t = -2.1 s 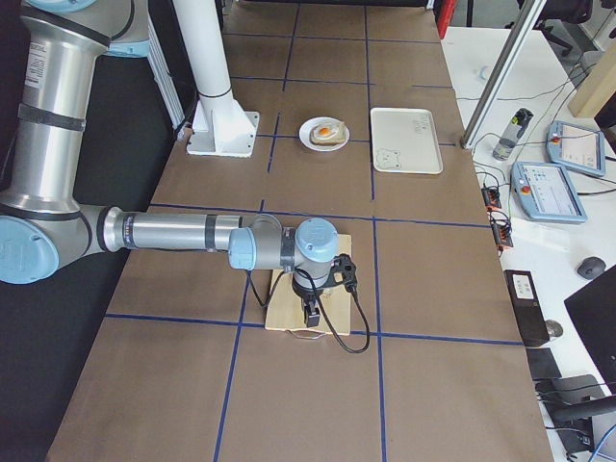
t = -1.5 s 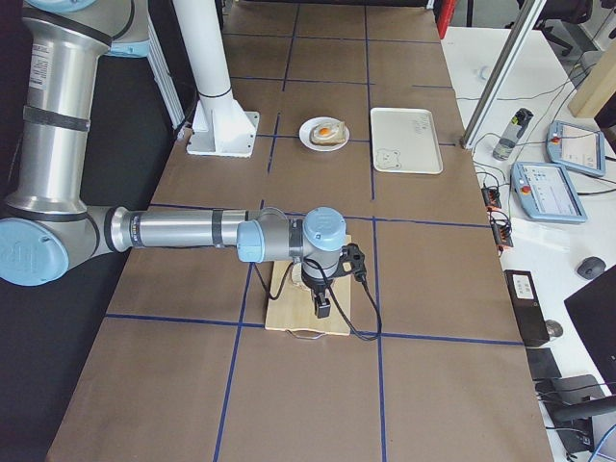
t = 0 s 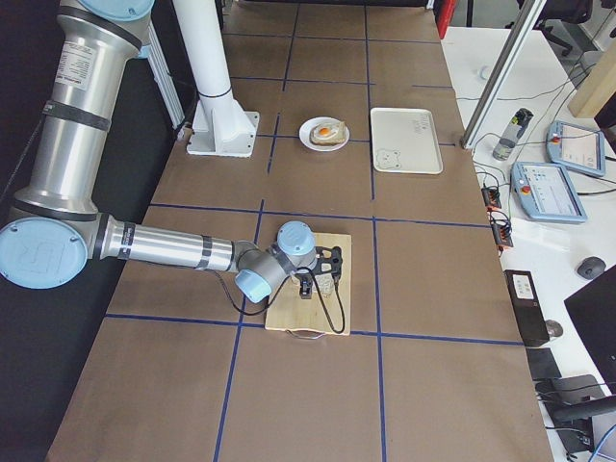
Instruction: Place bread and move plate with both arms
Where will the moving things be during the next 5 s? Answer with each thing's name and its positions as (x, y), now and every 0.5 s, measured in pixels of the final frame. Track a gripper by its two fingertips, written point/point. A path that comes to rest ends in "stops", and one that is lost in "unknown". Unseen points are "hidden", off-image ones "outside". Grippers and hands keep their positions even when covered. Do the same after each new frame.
plain bread slice: (313, 281) (313, 281) (313, 281) (313, 281) (313, 275) (314, 269) (315, 260) (318, 252) hidden hidden hidden
robot's right gripper: (310, 270)/(309, 293) (307, 272)/(307, 294) (307, 274)/(305, 293) (306, 280)/(306, 289) (306, 282)/(306, 285) (306, 274)/(306, 275) (308, 264)/(308, 265) (312, 248)/(312, 249) (327, 220)/(327, 221) (346, 167)/(346, 168) (341, 126)/(341, 127)

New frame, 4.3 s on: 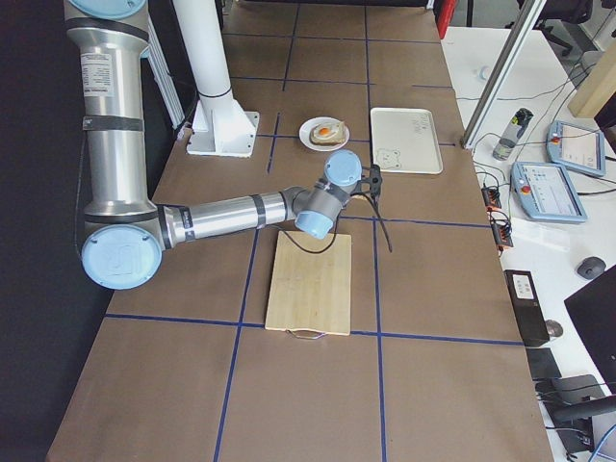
robot's left gripper: outside/(337, 5) outside/(337, 6) outside/(337, 6) outside/(337, 6) outside/(337, 6) outside/(338, 5) outside/(338, 5) outside/(338, 5) outside/(338, 5) outside/(340, 4) outside/(350, 1)
robot's right gripper: (342, 190)/(342, 191) (346, 140)/(346, 140) (332, 116)/(332, 117) (321, 116)/(321, 117) (319, 120)/(319, 121) (322, 127)/(322, 127) (321, 131)/(321, 132) (321, 132)/(321, 135) (331, 130)/(331, 148) (353, 145)/(354, 167) (359, 187)/(366, 210)

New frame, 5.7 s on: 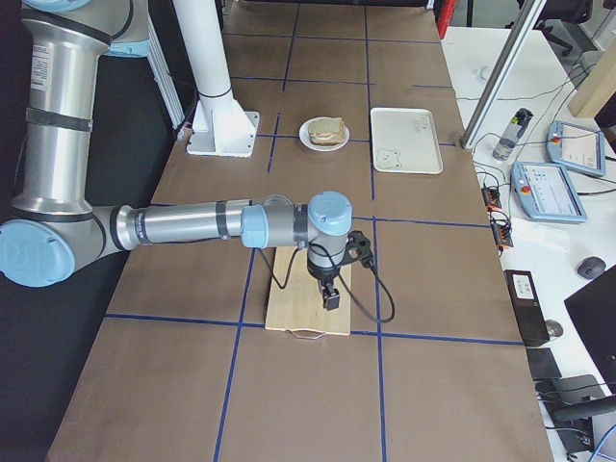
robot's left gripper: (358, 3)/(354, 9) (349, 31)/(346, 33) (337, 64)/(336, 63) (327, 87)/(327, 83) (320, 109)/(320, 103) (315, 118)/(315, 112) (316, 122)/(316, 118) (317, 122)/(317, 119) (319, 121)/(320, 117) (320, 122)/(320, 120) (321, 126)/(321, 124)
robot's right gripper: (316, 275)/(327, 305) (290, 299)/(296, 332) stops

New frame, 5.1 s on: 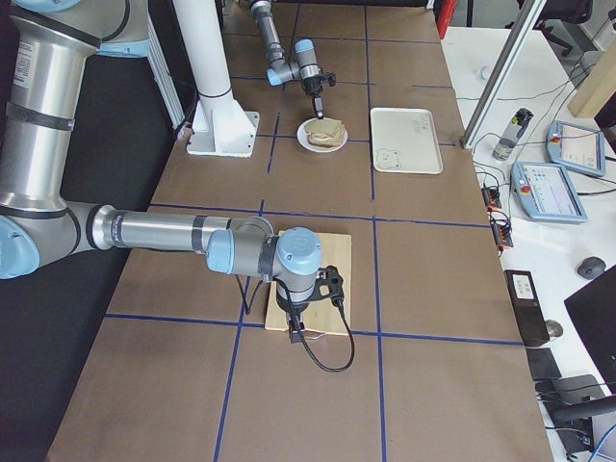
plain bread slice: (324, 128) (326, 129) (337, 127) (368, 120) (398, 112) (412, 117) (420, 125) (419, 127) stops
white plate with egg toast: (322, 135) (324, 136) (335, 134) (367, 126) (398, 119) (412, 124) (419, 131) (418, 133) stops
robot's left gripper: (321, 126)/(321, 125) (321, 126)/(321, 125) (327, 120)/(327, 119) (351, 107)/(351, 106) (388, 106)/(388, 106) (403, 113)/(404, 113) (406, 120)/(407, 119) (403, 120)/(406, 118) (388, 116)/(399, 110) (381, 106)/(388, 108) (376, 82)/(377, 91)

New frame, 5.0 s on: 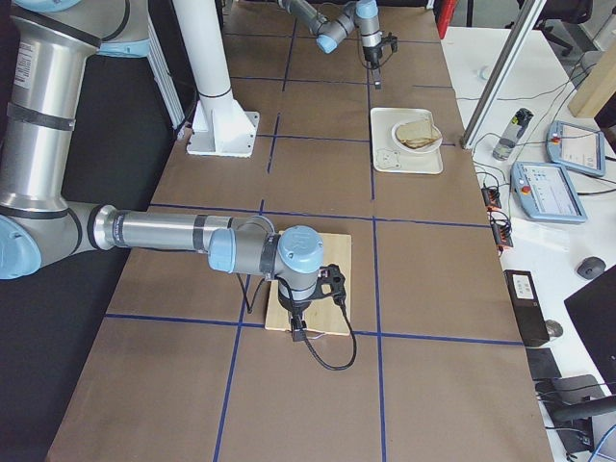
robot's left gripper: (377, 83)/(377, 92) (373, 50)/(367, 61) (367, 16)/(361, 25) (351, 2)/(346, 10) (337, 0)/(333, 7) stops

